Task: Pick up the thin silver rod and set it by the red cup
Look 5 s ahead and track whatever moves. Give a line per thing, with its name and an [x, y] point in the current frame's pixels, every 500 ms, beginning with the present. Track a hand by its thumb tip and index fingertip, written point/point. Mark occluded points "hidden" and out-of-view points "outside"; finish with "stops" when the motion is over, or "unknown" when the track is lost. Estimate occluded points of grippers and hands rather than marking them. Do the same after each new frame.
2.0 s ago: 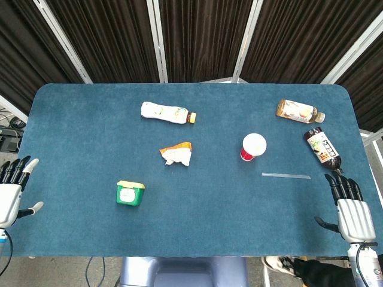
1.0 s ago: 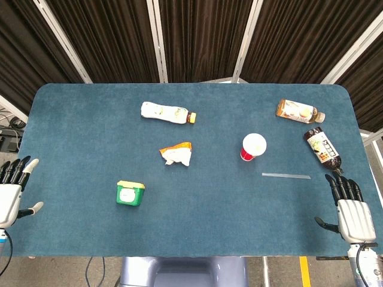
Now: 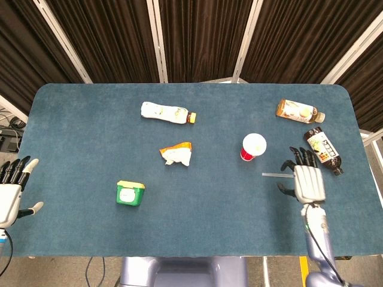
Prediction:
thin silver rod: [286, 176] [286, 176] [286, 176] [286, 176] [286, 176] [286, 176] [287, 178] [281, 171] [288, 141] [299, 131] [288, 131]
right hand: [278, 184]/[282, 169] [276, 181]/[279, 168] [274, 178]/[277, 168] [273, 177]/[276, 170] [275, 177]/[277, 172] [277, 178]/[279, 174] [277, 179]/[279, 175] [271, 171]/[274, 166] [285, 144]/[287, 138] [298, 131]/[302, 126] [289, 127]/[295, 125]

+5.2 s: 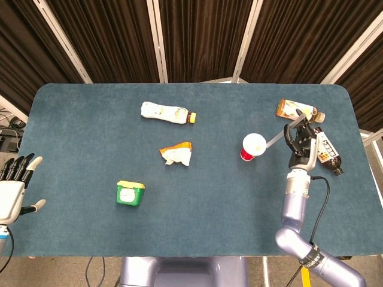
thin silver rod: [285, 132] [281, 132] [281, 132] [278, 131] [275, 131] [274, 132] [271, 134] [259, 148] stops
right hand: [286, 126]/[293, 124] [283, 126]/[289, 125] [282, 125]/[288, 125] [280, 124]/[286, 124] [277, 124]/[284, 124] [275, 125]/[282, 125] [272, 128]/[279, 128] [269, 131]/[275, 126] [279, 130]/[289, 119] [297, 158]/[307, 134] [315, 197]/[324, 156]

